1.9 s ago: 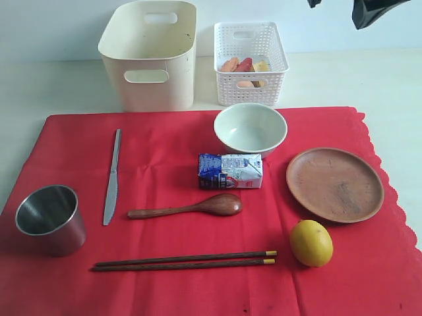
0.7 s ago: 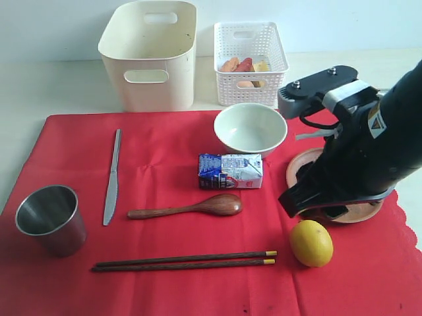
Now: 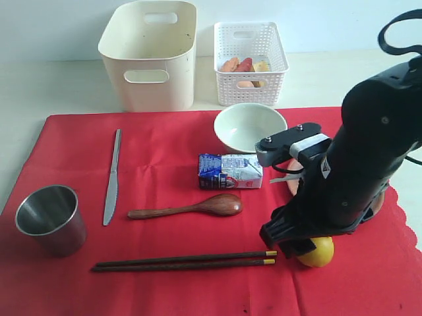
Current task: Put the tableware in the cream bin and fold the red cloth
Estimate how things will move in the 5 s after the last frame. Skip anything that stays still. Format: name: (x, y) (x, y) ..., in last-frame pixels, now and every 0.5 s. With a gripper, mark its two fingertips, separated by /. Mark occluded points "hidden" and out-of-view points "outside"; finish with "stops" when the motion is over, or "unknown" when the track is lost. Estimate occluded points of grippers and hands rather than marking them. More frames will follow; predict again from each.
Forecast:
yellow lemon: (313, 244) (306, 246) (305, 247) (313, 250) (300, 168) (289, 68) (275, 43) (258, 36) (255, 56) (252, 82) (252, 82)
robot's right gripper: (283, 253)/(324, 232) (279, 262)/(318, 241) (282, 260)/(314, 243) (287, 266)/(320, 248) (281, 199)/(310, 178) (260, 72)/(292, 53) (250, 44)/(276, 38) (238, 47)/(263, 42) (231, 45)/(267, 38) (236, 51)/(273, 44) (285, 35)/(318, 20)

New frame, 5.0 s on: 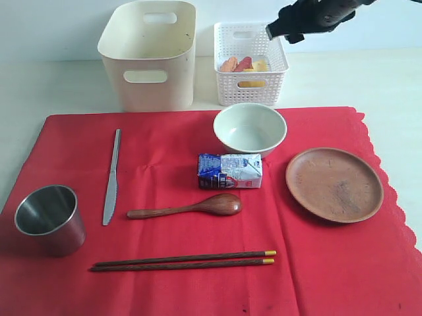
blue and white milk carton: (230, 171) (230, 171) (230, 171) (230, 171) (230, 171) (230, 171) (230, 170) (226, 164) (204, 144) (190, 113) (197, 84)
robot's right gripper: (285, 35)/(318, 20) (246, 85)/(246, 84) (209, 130)/(215, 113) (205, 166)/(208, 130) (195, 176)/(200, 139) (209, 184)/(214, 148) (210, 176)/(213, 154) (209, 175)/(212, 153) (191, 164)/(198, 142) (164, 111)/(175, 89) (164, 82)/(177, 59)

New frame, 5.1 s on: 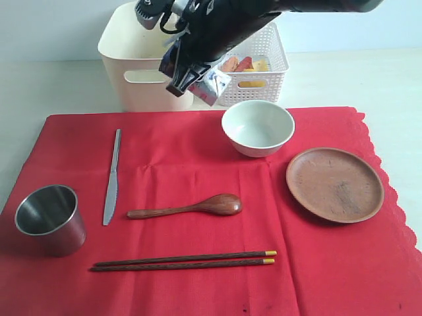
blue and white milk carton: (198, 78) (243, 40) (255, 30) (259, 26) (264, 45) (265, 49) stops
white bowl: (258, 128) (258, 128) (258, 128) (258, 128) (258, 128) (258, 128) (258, 128) (258, 128) (258, 128) (254, 124) (249, 122)
robot's right gripper: (172, 73)/(186, 51) outside (245, 8)/(267, 1) (248, 10)/(270, 8) (241, 5)/(277, 3) outside (273, 53)/(314, 41) (263, 119)/(298, 109) (266, 124)/(284, 119) (269, 119)/(277, 117) (263, 119)/(271, 117)

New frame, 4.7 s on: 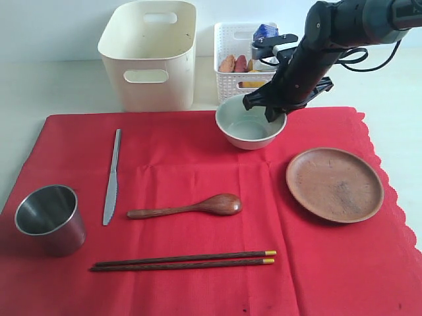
white bowl: (251, 122) (247, 123) (219, 110) (183, 92) (166, 1) (172, 16) (167, 50) (164, 61) (161, 66) (158, 71) (157, 72)
robot's right gripper: (267, 119)/(275, 117) (263, 121)/(271, 119) (246, 108)/(247, 108) (204, 88)/(206, 88) (188, 1)/(189, 2) (182, 14)/(184, 15) (178, 10)/(194, 20) (172, 14)/(200, 17) (182, 3)/outside (220, 64)/(240, 49) (304, 107)/(325, 91)

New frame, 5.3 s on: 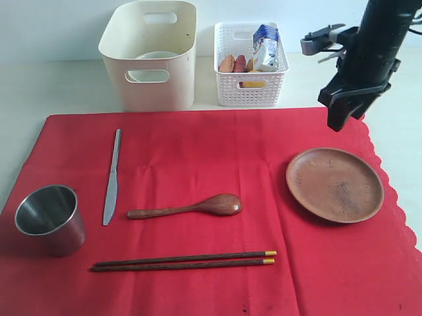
brown wooden plate: (335, 185) (335, 185) (326, 188) (322, 182) (301, 167) (222, 66) (188, 42) (153, 18) (140, 63) (153, 63) hidden
robot's right gripper: (331, 128)/(352, 116) (338, 164)/(356, 156) (343, 177)/(357, 170) (347, 161)/(350, 159) (323, 138)/(325, 137) (263, 62)/(265, 63) outside (189, 18)/(192, 19) (185, 17)/(204, 25) (181, 4)/(204, 5) (179, 39)/(197, 33)

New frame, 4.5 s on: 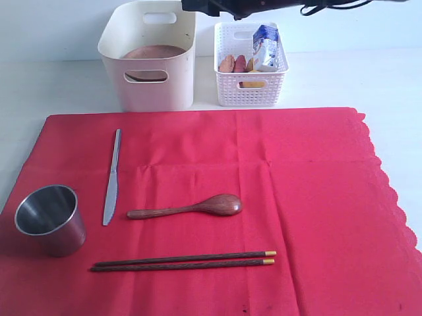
steel cup: (51, 220) (51, 220) (51, 220) (51, 220) (51, 220) (51, 220) (51, 220) (54, 222) (56, 225) (59, 225) (58, 194)
robot's right gripper: (181, 4)/(204, 5) (179, 39)/(197, 33) (129, 88)/(145, 71) (74, 131)/(93, 102) (51, 172)/(71, 129) (31, 206)/(49, 157) (45, 217)/(63, 171) (50, 207)/(58, 187) (52, 202)/(55, 192) (57, 201)/(58, 196) (53, 172)/(54, 169)

